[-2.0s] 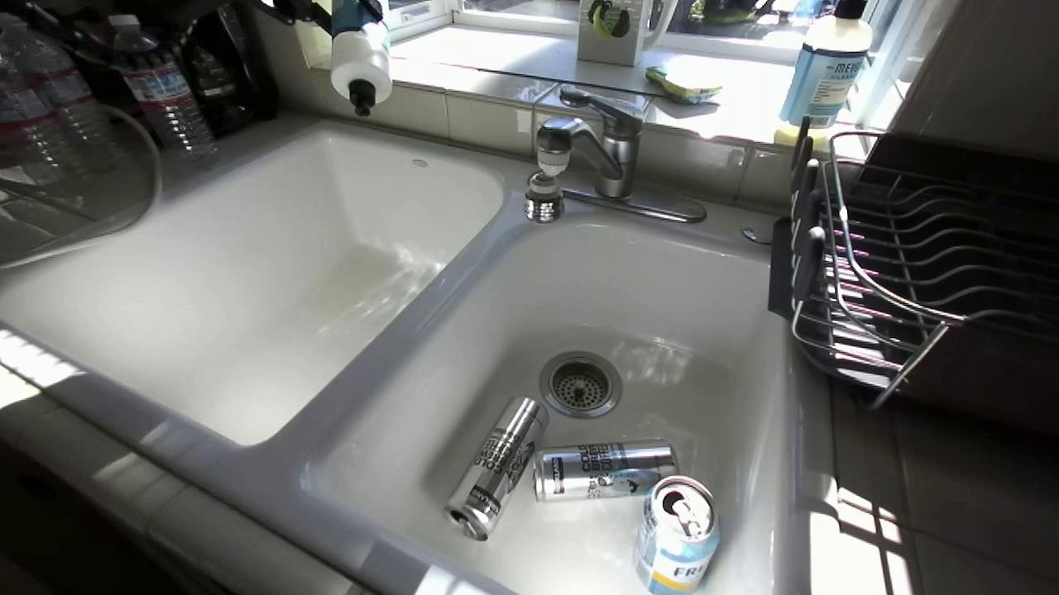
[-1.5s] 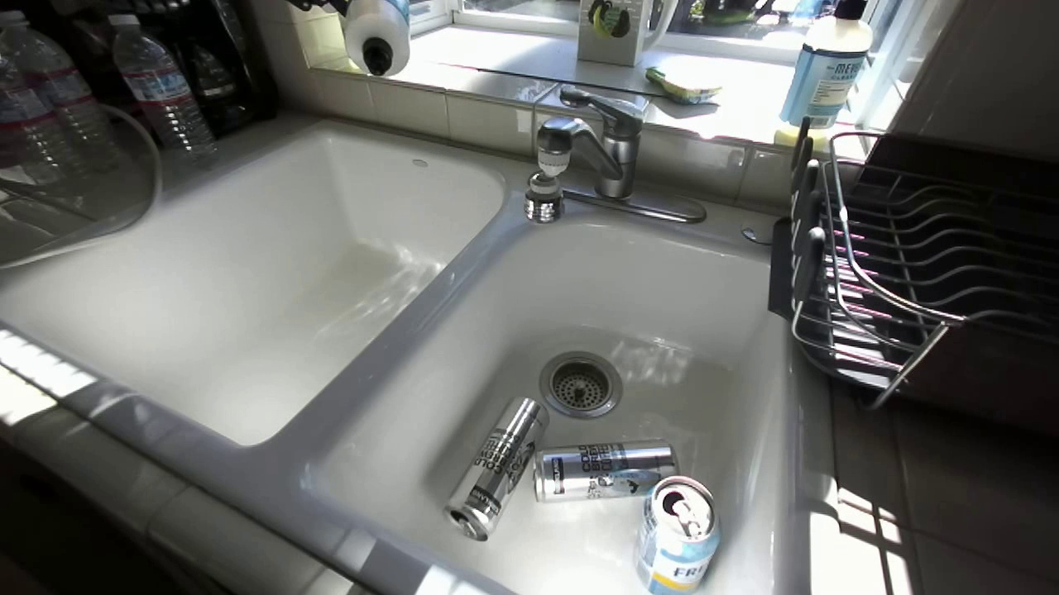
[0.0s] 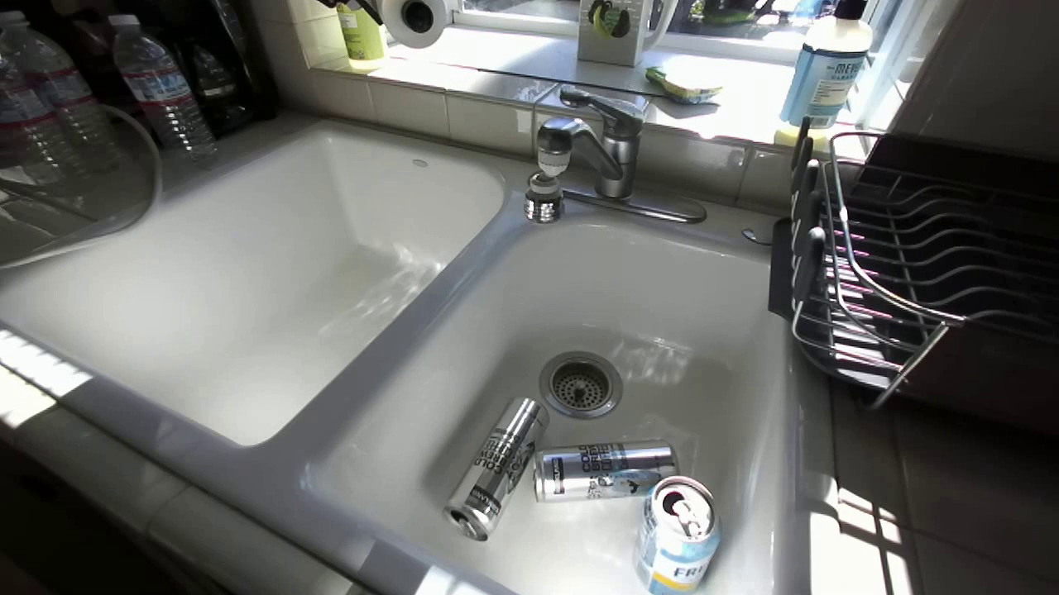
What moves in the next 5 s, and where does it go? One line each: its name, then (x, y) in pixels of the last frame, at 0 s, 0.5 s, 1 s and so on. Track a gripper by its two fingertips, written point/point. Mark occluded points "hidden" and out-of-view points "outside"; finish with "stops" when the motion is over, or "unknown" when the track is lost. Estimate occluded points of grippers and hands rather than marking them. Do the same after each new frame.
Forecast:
blue and white soap bottle: (410, 8) (426, 5) (443, 2) (453, 0) (459, 0) (465, 8) (473, 0) (486, 9) (494, 16) stops
black robot gripper: outside outside outside outside outside (462, 15)/(465, 0) outside (488, 7)/(490, 0) (495, 12)/(497, 0) (498, 17)/(500, 0) (500, 21)/(501, 1)

